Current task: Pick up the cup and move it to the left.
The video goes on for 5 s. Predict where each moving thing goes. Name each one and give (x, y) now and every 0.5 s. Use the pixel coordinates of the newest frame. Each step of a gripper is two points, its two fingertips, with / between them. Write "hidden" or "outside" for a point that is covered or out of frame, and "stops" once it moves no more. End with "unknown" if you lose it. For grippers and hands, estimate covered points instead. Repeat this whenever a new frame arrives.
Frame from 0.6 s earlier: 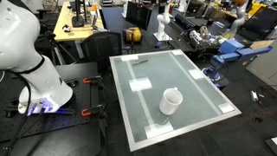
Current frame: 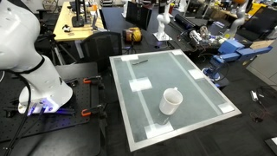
gripper: (162, 12)/(155, 3) (167, 21)/(161, 11) (165, 49)/(159, 34) (168, 72)/(159, 57) (167, 83)/(156, 69) (167, 84)/(156, 71) (170, 88)/(159, 75) (172, 93)/(159, 81) (173, 96)/(160, 85) (171, 97)/(159, 87) (167, 96)/(163, 92)

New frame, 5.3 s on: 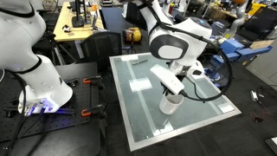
white mug: (171, 101) (172, 101) (170, 94) (169, 86) (169, 79) (168, 75) (168, 71) stops
gripper: (167, 95)/(165, 93) (167, 94)/(166, 93) (166, 88)/(165, 87) (165, 80)/(163, 78) (165, 73)/(164, 72) (165, 69)/(164, 69) (164, 66)/(163, 65) (164, 65)/(162, 63) (167, 65)/(159, 60) (171, 60)/(160, 54) (170, 51)/(160, 46)

